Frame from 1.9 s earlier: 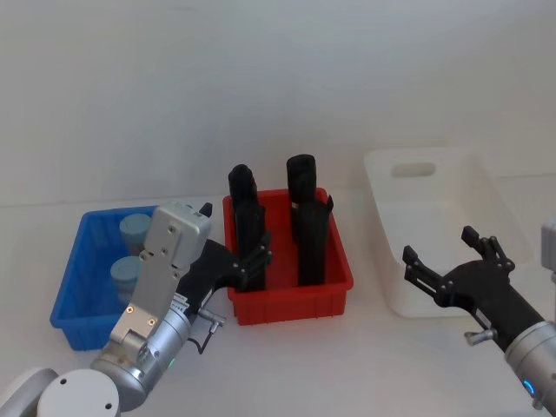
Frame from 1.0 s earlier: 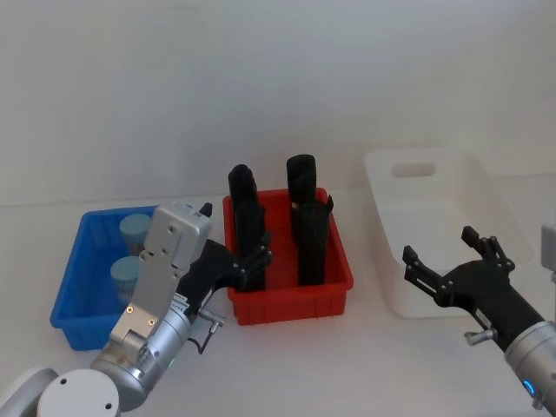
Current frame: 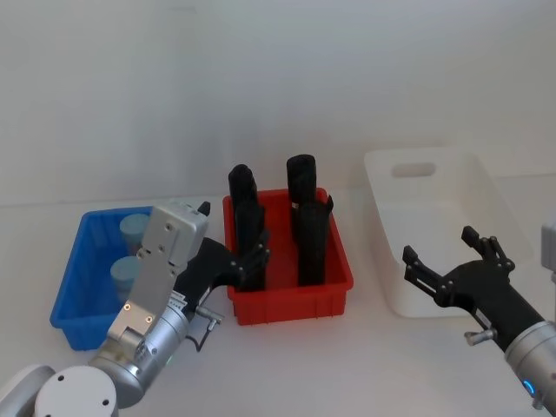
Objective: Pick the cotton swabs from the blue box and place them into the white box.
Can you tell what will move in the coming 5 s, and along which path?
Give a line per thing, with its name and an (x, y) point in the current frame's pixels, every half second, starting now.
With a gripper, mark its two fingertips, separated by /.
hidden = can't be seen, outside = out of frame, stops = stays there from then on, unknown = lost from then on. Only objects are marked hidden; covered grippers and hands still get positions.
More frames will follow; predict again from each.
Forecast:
cotton swab jar with blue lid: (132, 283) hidden (132, 283) (132, 283) (132, 283) (132, 283) (132, 283) (136, 280) (145, 252) (165, 229) (201, 218)
robot's left gripper: (206, 210)/(262, 236) (178, 205)/(233, 227) (136, 218)/(188, 232) (109, 235)/(160, 245) (97, 251)/(148, 258) (98, 259)/(147, 265) (106, 265)/(147, 270) (116, 261)/(149, 266) (122, 231)/(156, 238) (142, 202)/(175, 215) (182, 185)/(213, 204)

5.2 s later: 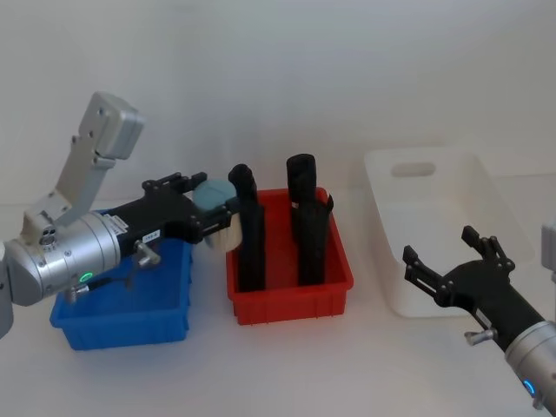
cotton swab jar with blue lid: (218, 215) (262, 222) (286, 227) (292, 228) (293, 228) (294, 228) (294, 228) (294, 228) (292, 229) (299, 227) (335, 213)
robot's left gripper: (203, 183)/(233, 205) (257, 186)/(282, 214) (278, 190)/(302, 220) (283, 191)/(307, 222) (285, 192)/(308, 223) (286, 191)/(309, 223) (286, 192)/(309, 223) (286, 192)/(309, 223) (283, 188)/(312, 227) (279, 185)/(314, 231) (279, 185)/(314, 231)
robot's right gripper: (407, 252)/(463, 232) (407, 252)/(463, 232) (393, 256)/(448, 232) (354, 270)/(403, 234) (313, 277)/(356, 230) (298, 271)/(336, 219) (290, 267)/(324, 213) (281, 260)/(308, 215) (279, 257)/(300, 220) (284, 256)/(305, 220) (317, 240)/(342, 208)

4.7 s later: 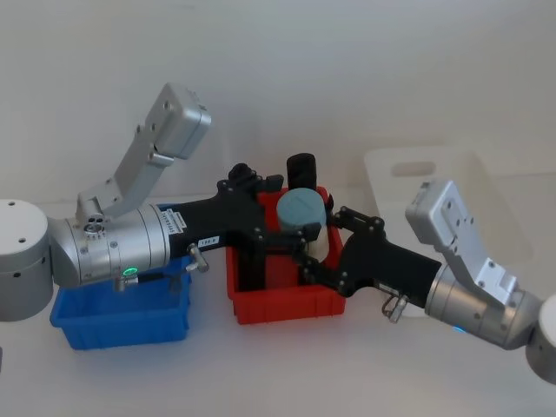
cotton swab jar with blue lid: (304, 226) (356, 204) (405, 186) (442, 179) (455, 184) (443, 235) (441, 261) stops
white plastic box: (443, 231) (443, 231) (443, 231) (443, 231) (442, 229) (437, 223) (434, 219) stops
robot's left gripper: (279, 185)/(314, 231) (279, 185)/(314, 231) (279, 185)/(314, 231) (279, 185)/(314, 231) (279, 185)/(314, 231) (279, 185)/(314, 231) (279, 185)/(314, 231) (279, 185)/(314, 231) (279, 185)/(314, 231) (276, 185)/(312, 231) (264, 189)/(306, 231)
robot's right gripper: (293, 253)/(315, 218) (338, 229)/(365, 200) (393, 203)/(424, 180) (439, 185)/(473, 171) (439, 193)/(471, 184) (412, 203)/(453, 190) (406, 192)/(451, 177) (418, 172)/(467, 156) (444, 160)/(501, 143) (445, 168)/(503, 150) (427, 208)/(484, 189)

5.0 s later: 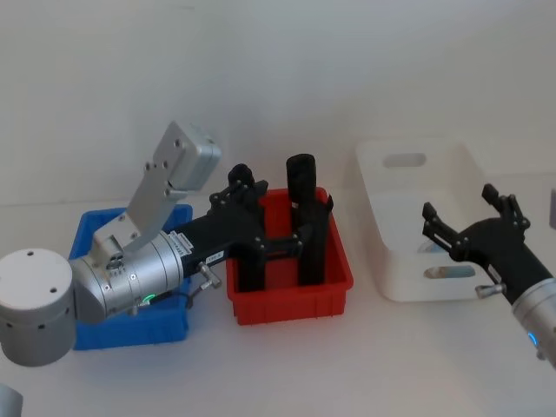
robot's left gripper: (264, 189)/(306, 231) (248, 195)/(295, 232) (230, 201)/(282, 234) (211, 210)/(267, 237) stops
robot's right gripper: (427, 208)/(484, 189) (409, 246)/(466, 226) (407, 252)/(463, 232) (407, 252)/(463, 232) (407, 252)/(463, 232) (401, 254)/(456, 233) (376, 249)/(426, 226) (344, 239)/(387, 213) (315, 235)/(354, 207) (295, 233)/(331, 205) (284, 230)/(312, 207)

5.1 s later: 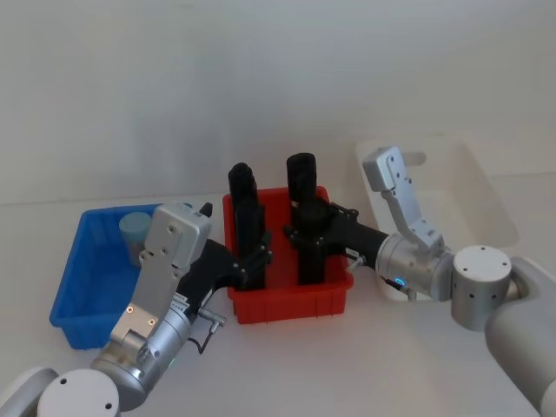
black cylindrical roll: (313, 242) (312, 233) (324, 197) (357, 156) (416, 145) (439, 163) (431, 187) (424, 211) (417, 235) stops
robot's right gripper: (285, 229)/(310, 208) (286, 219)/(303, 205) (296, 174)/(314, 161) (336, 128)/(357, 116) (398, 114)/(423, 105) (421, 131)/(446, 122) (403, 149)/(436, 138) (392, 156)/(440, 140) stops

